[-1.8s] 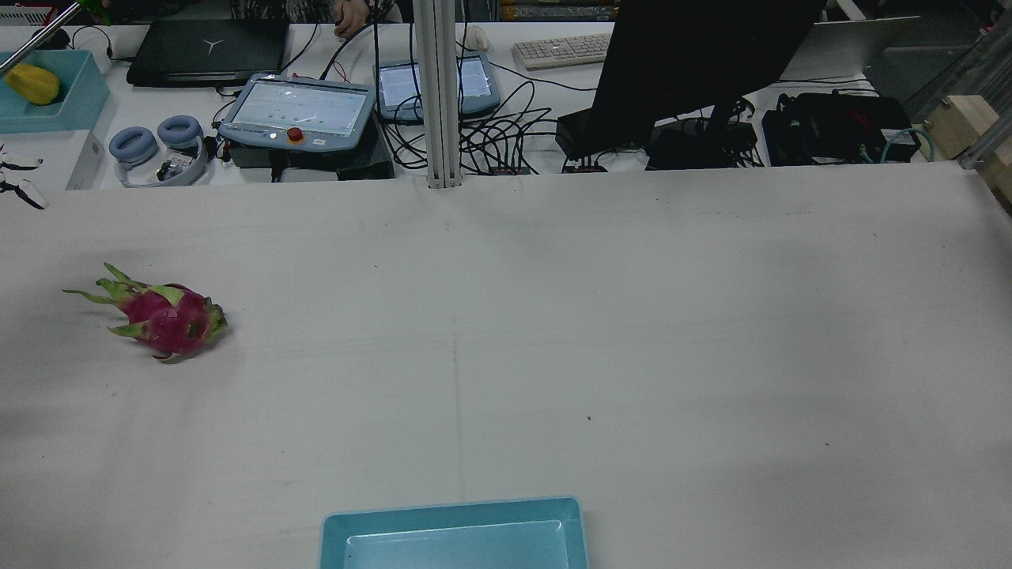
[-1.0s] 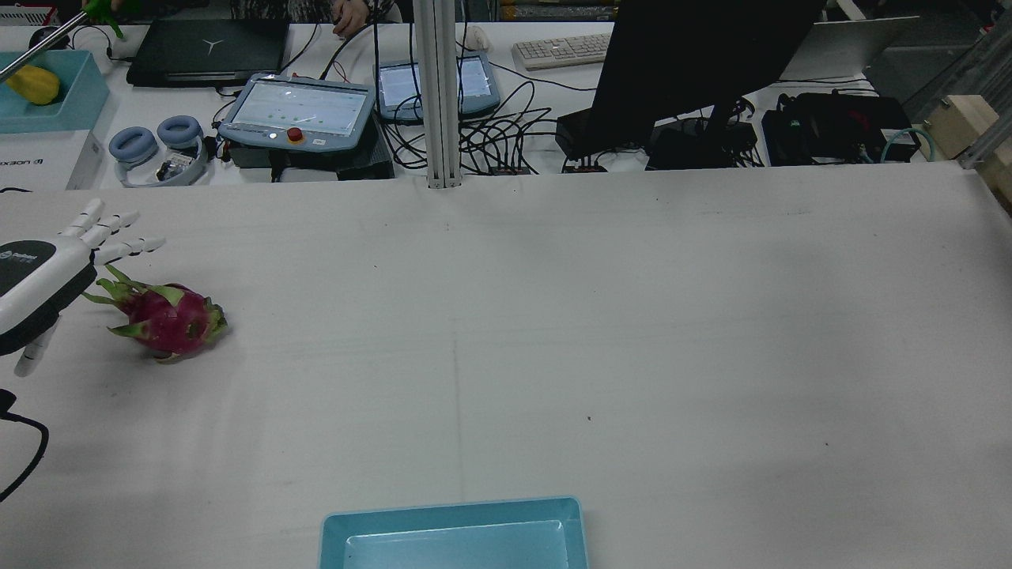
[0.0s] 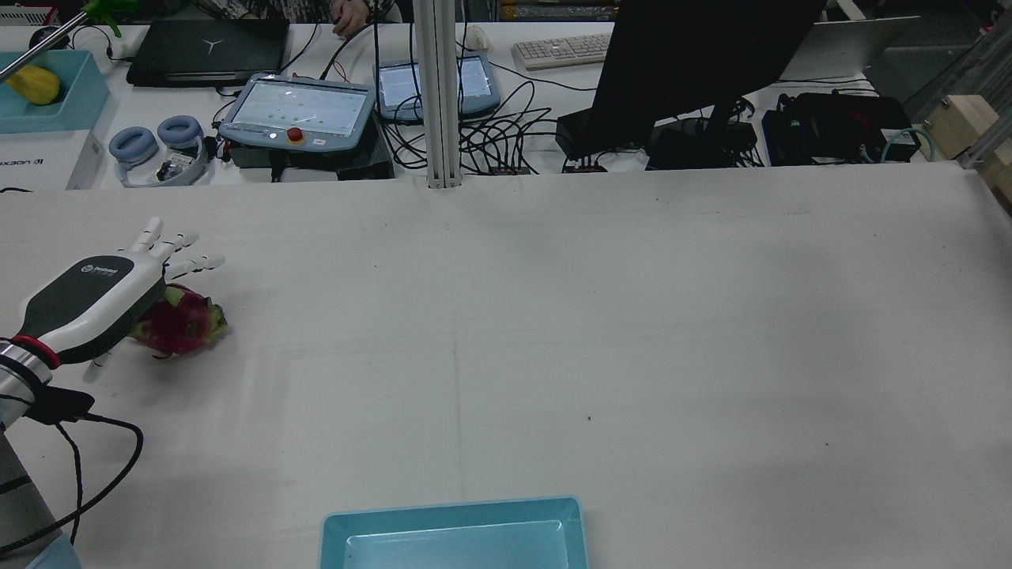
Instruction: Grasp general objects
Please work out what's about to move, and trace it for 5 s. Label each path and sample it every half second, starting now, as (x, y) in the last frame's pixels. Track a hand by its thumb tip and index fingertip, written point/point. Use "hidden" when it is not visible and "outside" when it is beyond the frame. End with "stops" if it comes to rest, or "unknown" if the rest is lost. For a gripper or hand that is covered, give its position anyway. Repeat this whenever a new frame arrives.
pink dragon fruit: (168, 318) (168, 318) (168, 318) (168, 318) (167, 318) (164, 319) (162, 320) (159, 323) (158, 322) (181, 318) (280, 332)
white five-fingered robot hand: (90, 378)/(223, 259) (106, 373)/(212, 291) (118, 366)/(215, 297) (128, 361)/(217, 303) (130, 364)/(206, 307) (129, 365)/(202, 312) (124, 366)/(198, 317) (111, 370)/(192, 318) (97, 371)/(189, 314) (109, 364)/(211, 310) (198, 359)/(312, 319)

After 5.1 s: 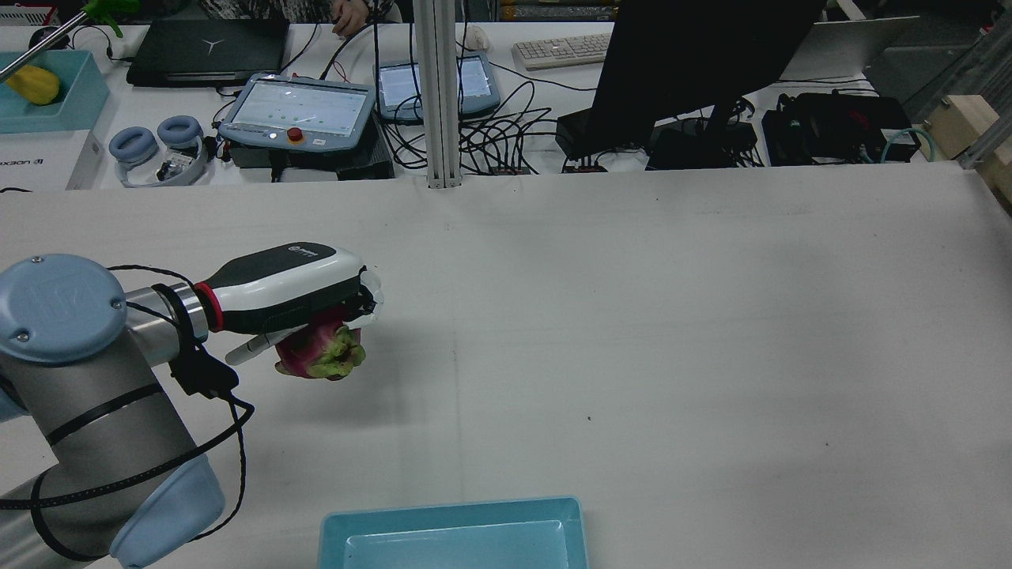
pink dragon fruit: (315, 338) (391, 415) (411, 464) (430, 513) (449, 563) (422, 566) hidden (406, 567) stops
white five-fingered robot hand: (231, 359)/(348, 324) (295, 416)/(421, 398) (309, 466)/(432, 454) (324, 516)/(442, 509) (339, 566)/(453, 565) (325, 567)/(438, 567) (322, 567)/(428, 567) (301, 561)/(391, 533) (254, 449)/(312, 394) (197, 331)/(225, 256) (106, 301)/(120, 224)

